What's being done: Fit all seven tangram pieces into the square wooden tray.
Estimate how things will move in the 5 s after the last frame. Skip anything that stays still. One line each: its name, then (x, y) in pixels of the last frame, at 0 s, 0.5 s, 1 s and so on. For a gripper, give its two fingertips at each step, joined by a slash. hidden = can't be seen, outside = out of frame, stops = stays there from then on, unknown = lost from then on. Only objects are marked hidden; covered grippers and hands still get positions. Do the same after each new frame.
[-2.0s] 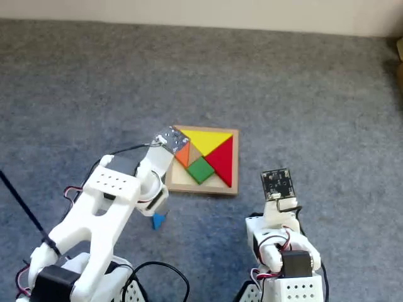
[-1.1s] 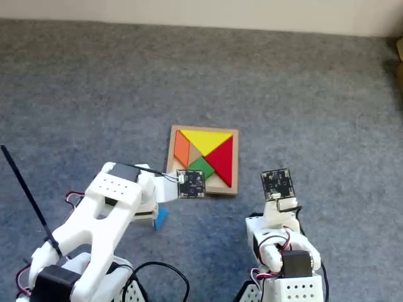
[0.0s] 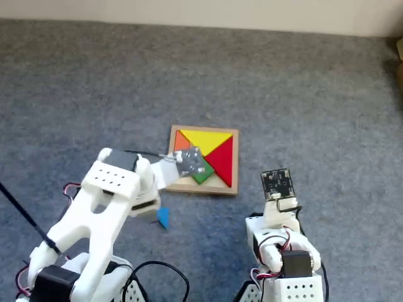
small blue triangle: (162, 216) (167, 213) hidden hidden (163, 209) (163, 208) (165, 203) hidden hidden hidden hidden
left gripper: (145, 204)/(153, 222) (150, 207)/(159, 223) (154, 209)/(165, 229) (159, 207)/(172, 230) (164, 201)/(179, 224) (164, 201)/(178, 222) (165, 197)/(180, 216) (161, 200)/(170, 215) (161, 199)/(169, 212) (166, 193)/(174, 205) (193, 175)/(202, 186)

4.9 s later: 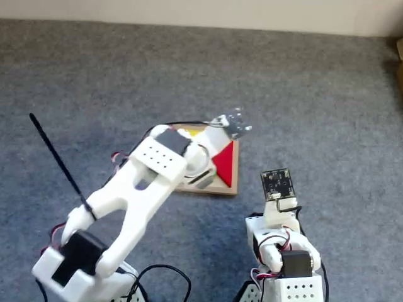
small blue triangle: hidden (205, 173) (210, 178) (214, 182) stops
left gripper: (189, 177)/(198, 187) (207, 169)/(218, 181) (204, 173)/(215, 185) (199, 177)/(210, 189) (191, 180)/(201, 192) (191, 180)/(201, 192) (193, 180)/(204, 191) (177, 172)/(190, 181) (161, 165)/(176, 171) (127, 182)/(147, 192) (125, 192)/(150, 204)

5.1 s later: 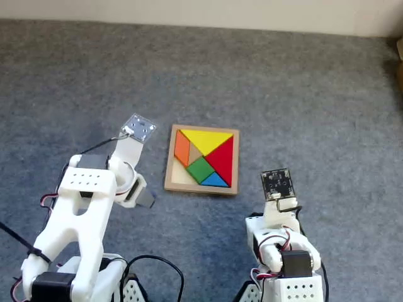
left gripper: (125, 194)/(152, 206) (119, 189)/(147, 192) (113, 184)/(143, 179) (113, 184)/(138, 176) (114, 184)/(134, 174) (116, 184)/(139, 173) (118, 184)/(143, 173) (120, 187)/(147, 174) (119, 193)/(151, 178) (115, 195)/(150, 180) (115, 195)/(143, 182)

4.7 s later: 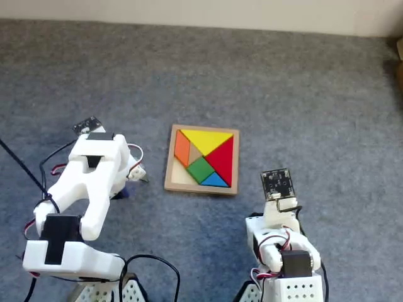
purple triangle: (122, 187) (124, 187) (130, 177) hidden hidden hidden (181, 176) (179, 180) (178, 180) (178, 180) hidden
left gripper: (113, 196)/(149, 181) (116, 195)/(139, 183) (124, 184)/(142, 177) (147, 175)/(164, 175) (162, 171)/(178, 173) (169, 172)/(187, 175) (177, 173)/(195, 178) (180, 170)/(205, 175) (176, 172)/(201, 180) (166, 184)/(190, 193) (166, 187)/(187, 197)

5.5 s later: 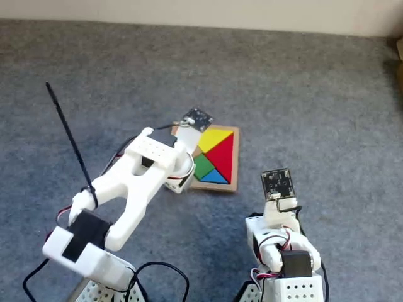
small blue triangle: (215, 177) (215, 177) (215, 177) (215, 177) (215, 177) (215, 177) (215, 177) (208, 178) stops
purple triangle: hidden hidden hidden hidden hidden (178, 174) (178, 174) (169, 167) stops
left gripper: (167, 184)/(185, 192) (166, 182)/(185, 189) (166, 179)/(186, 186) (167, 178)/(186, 184) (169, 177)/(187, 183) (170, 176)/(187, 182) (170, 176)/(187, 182) (158, 171)/(176, 176) (153, 162)/(171, 167) (144, 158)/(165, 163) (154, 166)/(181, 174)

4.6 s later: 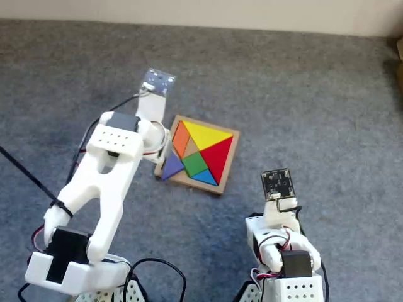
purple triangle: (171, 167) (171, 167) (171, 167) (169, 164) (169, 163) (169, 162) (168, 161) (168, 161) (169, 161) (170, 157) (171, 151)
left gripper: (142, 158)/(163, 163) (157, 169)/(185, 177) (159, 167)/(186, 175) (158, 164)/(179, 170) (157, 160)/(176, 165) (159, 161)/(176, 166) (160, 161)/(177, 166) (152, 163)/(170, 168) (137, 164)/(158, 170) (132, 163)/(153, 169) (133, 161)/(154, 167)

